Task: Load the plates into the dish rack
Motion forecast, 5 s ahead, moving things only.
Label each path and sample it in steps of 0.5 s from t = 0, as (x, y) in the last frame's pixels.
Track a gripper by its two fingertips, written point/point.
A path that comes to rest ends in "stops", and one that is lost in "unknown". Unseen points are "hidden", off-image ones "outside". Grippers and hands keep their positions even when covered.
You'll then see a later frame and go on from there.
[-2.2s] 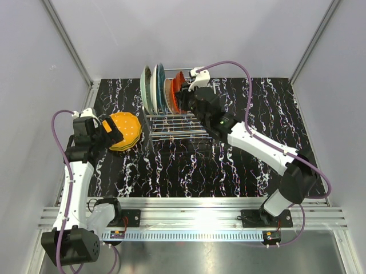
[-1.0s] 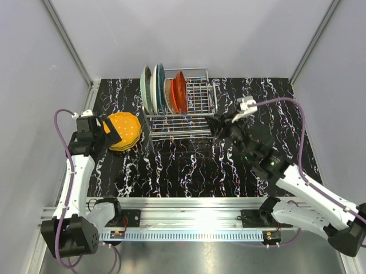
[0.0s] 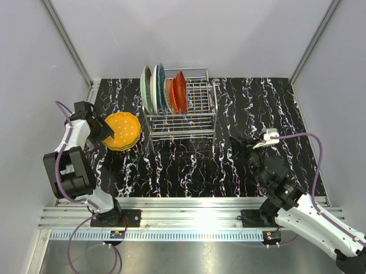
robot's left gripper: (100, 147)/(112, 138) (103, 144)/(110, 139) (106, 145)/(109, 143) (107, 144)/(108, 143) (103, 143)/(103, 142) (103, 146)/(104, 145) (103, 148)/(106, 146) (103, 149)/(107, 146) (106, 147)/(106, 146) (103, 144)/(104, 144) (104, 143)/(104, 143)
robot's right gripper: (231, 137)/(238, 136) (230, 137)/(237, 136) (233, 136)/(239, 136) (235, 137)/(241, 136) (236, 137)/(241, 137) (236, 137)/(241, 137) (236, 137)/(241, 137) (236, 137)/(241, 137) (236, 137)/(241, 137) (220, 143)/(225, 141) (181, 177)/(185, 166)

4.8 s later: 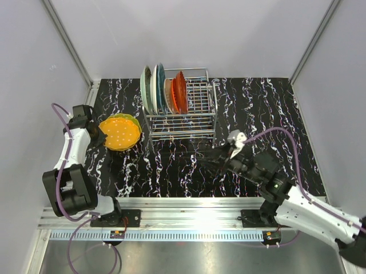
orange polka-dot plate: (119, 134) (120, 135) (120, 136) (120, 136) (120, 135) (120, 134) (120, 133) (121, 133) (122, 133) (124, 132) (131, 138)
robot's left gripper: (103, 144)/(104, 143) (104, 144)/(104, 143) (104, 144)/(104, 144) (103, 143)/(104, 143) (104, 142)/(104, 142) (104, 142)/(104, 141) (104, 139)/(105, 138) (98, 140)/(111, 131) (80, 142)/(98, 127) (72, 144)/(89, 128) (72, 144)/(89, 128)
robot's right gripper: (198, 160)/(203, 152) (155, 184)/(159, 172) (133, 176)/(138, 160) (124, 161)/(128, 146) (123, 154)/(127, 139) (121, 148)/(123, 139) (121, 144)/(122, 140) (121, 145)/(122, 141) (121, 145)/(122, 141) (121, 142)/(123, 138) (129, 147)/(131, 142)

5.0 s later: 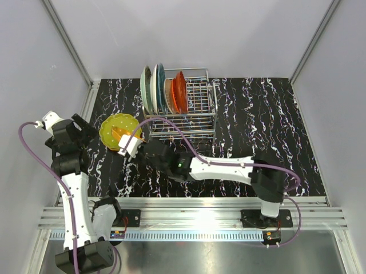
orange polka-dot plate: (132, 138) (160, 163) (184, 151) (199, 112) (207, 90) (202, 88) (198, 87) (194, 86) stops
robot's left gripper: (72, 144)/(89, 128) (73, 144)/(90, 128) (77, 143)/(94, 128) (78, 142)/(95, 128) (80, 142)/(98, 127) (82, 141)/(99, 127) stops
robot's right gripper: (130, 149)/(132, 144) (161, 170)/(163, 165) (186, 159)/(189, 155) (199, 109)/(204, 106) (201, 89)/(207, 87) (194, 84)/(199, 84) (189, 83)/(194, 82) (188, 83)/(193, 83) stops

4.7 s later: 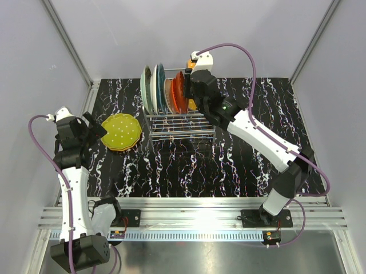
orange polka-dot plate: (192, 84) (193, 85) (193, 88) (192, 93) (191, 93) (189, 92) stops
robot's right gripper: (186, 82)/(191, 82) (186, 82)/(191, 82) (187, 85)/(192, 85) (186, 93)/(191, 93) (185, 92)/(190, 91) (182, 90)/(190, 89) (179, 89)/(191, 88) (179, 87)/(191, 85) (180, 84)/(193, 82) (187, 84)/(205, 82) (202, 112)/(214, 108)

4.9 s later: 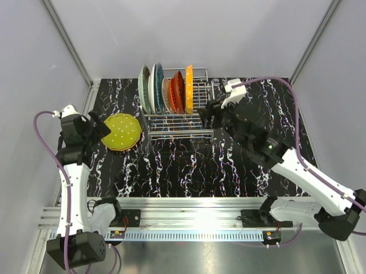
green polka-dot plate: (121, 132) (121, 132) (121, 132) (121, 132) (121, 132) (121, 132) (121, 132) (120, 132) (118, 134) (117, 138) (118, 139)
robot's left gripper: (88, 139)/(106, 126) (90, 140)/(108, 128) (91, 141)/(109, 129) (94, 144)/(111, 132) (99, 149)/(113, 139) (103, 146)/(112, 140) (104, 148)/(108, 144) (105, 145)/(106, 144) (100, 143)/(101, 142) (100, 146)/(101, 146) (100, 145)/(100, 145)
robot's right gripper: (199, 108)/(213, 104) (214, 132)/(222, 129) (217, 137)/(225, 134) (221, 136)/(226, 134) (220, 136)/(225, 135) (222, 136)/(227, 134) (221, 136)/(225, 135) (221, 136)/(225, 135) (221, 137)/(226, 135) (196, 161)/(200, 152) (158, 185)/(161, 172)

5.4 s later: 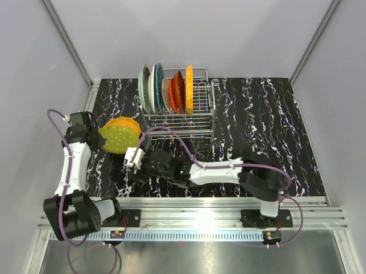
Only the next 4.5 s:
green polka-dot plate: (119, 139) (119, 138) (120, 136) (120, 135) (121, 135) (122, 135) (123, 137) (126, 148) (153, 151) (169, 147)
robot's left gripper: (101, 145)/(102, 144) (102, 144)/(103, 144) (103, 143)/(103, 142) (103, 141)/(104, 141) (99, 141)/(109, 135) (89, 143)/(107, 130) (82, 143)/(100, 129) (80, 143)/(98, 129) (84, 141)/(101, 129) (84, 140)/(102, 128)
robot's right gripper: (129, 171)/(134, 155) (123, 165)/(127, 148) (121, 157)/(125, 142) (121, 147)/(122, 140) (120, 145)/(121, 141) (121, 145)/(122, 141) (118, 146)/(120, 142) (126, 156)/(128, 152) (154, 165)/(157, 160) (190, 145)/(194, 141)

